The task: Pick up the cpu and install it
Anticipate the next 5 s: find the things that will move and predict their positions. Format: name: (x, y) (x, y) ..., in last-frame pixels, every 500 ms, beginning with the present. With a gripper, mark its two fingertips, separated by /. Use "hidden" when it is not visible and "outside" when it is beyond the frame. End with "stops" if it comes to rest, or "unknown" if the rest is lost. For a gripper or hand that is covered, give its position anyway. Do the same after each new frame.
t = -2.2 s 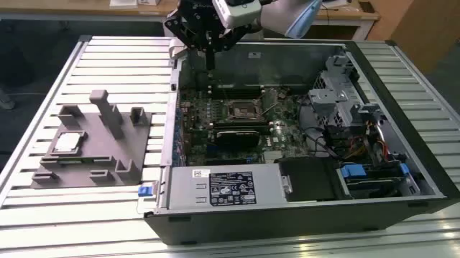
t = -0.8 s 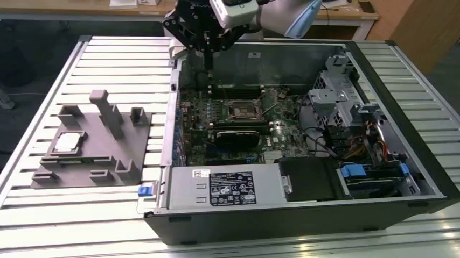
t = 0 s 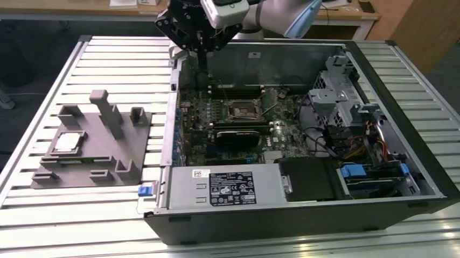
gripper: (204, 72)/(204, 72) (201, 72)/(200, 72) (197, 72)/(197, 72) (193, 72)/(193, 72) (189, 72)/(189, 72) (185, 72)/(185, 72) (179, 72)/(179, 72) (174, 73)/(174, 73) (170, 73)/(170, 73) (166, 73)/(166, 73) (162, 73)/(162, 73)

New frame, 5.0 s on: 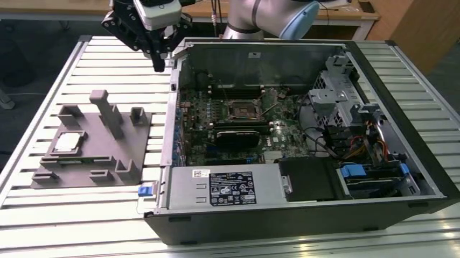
gripper: (162, 73)/(162, 73) (159, 74)/(158, 74) (155, 74)/(154, 74) (150, 74)/(150, 74) (146, 75)/(145, 75) (141, 75)/(141, 75) (135, 76)/(135, 76) (130, 76)/(129, 76) (123, 77)/(123, 77) (117, 78)/(117, 78) (112, 79)/(112, 79)

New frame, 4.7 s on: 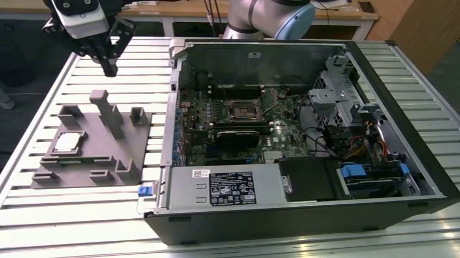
gripper: (115, 78)/(115, 78) (110, 79)/(109, 79) (104, 80)/(103, 80) (98, 80)/(97, 80) (92, 81)/(92, 81) (87, 82)/(87, 82) (83, 82)/(83, 82) (79, 83)/(78, 83) (74, 84)/(73, 84) (71, 87)/(71, 87) (66, 89)/(66, 89)

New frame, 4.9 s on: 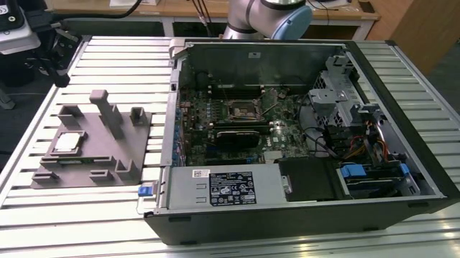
gripper: (68, 88)/(67, 88) (60, 89)/(59, 89) (52, 90)/(52, 90) (46, 91)/(46, 91) (38, 92)/(38, 92) (31, 93)/(31, 93) (26, 93)/(26, 93) (24, 94)/(24, 94) (24, 95)/(24, 95) (25, 96)/(25, 96) (27, 98)/(26, 98)

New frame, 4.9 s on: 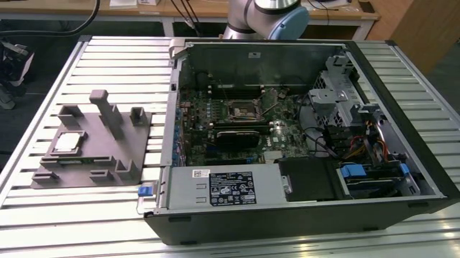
gripper: (26, 98)/(26, 98) (29, 99)/(28, 99) (30, 101)/(30, 101) (32, 103)/(32, 103) (34, 106)/(34, 106) (37, 108)/(36, 108) (44, 110)/(32, 110) (49, 111)/(28, 111) (54, 113)/(25, 112) (56, 115)/(27, 115) (58, 118)/(30, 118)

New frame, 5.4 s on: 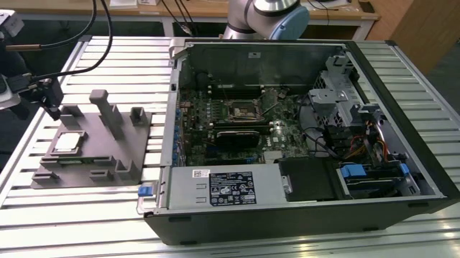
gripper: (60, 120)/(32, 120) (63, 122)/(35, 122) (65, 124)/(37, 124) (66, 125)/(38, 125) (67, 126)/(39, 126) (69, 128)/(42, 129) (71, 131)/(44, 131) (73, 133)/(47, 133) (75, 135)/(49, 136) stops

